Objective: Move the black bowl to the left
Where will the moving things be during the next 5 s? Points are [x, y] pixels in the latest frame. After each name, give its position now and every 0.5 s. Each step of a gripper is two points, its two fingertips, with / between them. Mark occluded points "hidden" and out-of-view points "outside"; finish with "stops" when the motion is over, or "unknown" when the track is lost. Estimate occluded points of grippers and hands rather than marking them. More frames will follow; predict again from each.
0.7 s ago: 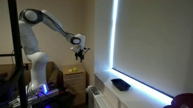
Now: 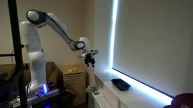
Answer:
black rectangular bowl: [121, 84] [121, 84] [121, 84] [121, 84] [121, 84] [121, 84] [121, 84] [119, 82] [118, 81] [115, 78] [104, 75]
robot gripper: [93, 67]/[88, 67] [101, 71]/[97, 70] [108, 73]/[105, 72] [114, 71]/[113, 70] [115, 74]/[113, 74] [116, 78]/[113, 78] [116, 81]/[113, 81] [115, 79]/[112, 80] [113, 78]/[111, 78] [110, 76]/[109, 76] [100, 73]/[99, 73]

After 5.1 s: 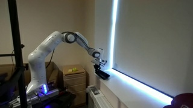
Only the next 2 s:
black rectangular bowl: [103, 75] [104, 76] [105, 77] stops
robot gripper: [98, 72]/[97, 73] [100, 73]/[99, 74] [101, 74]/[100, 75] [104, 75]/[100, 75] [105, 74]/[101, 71]

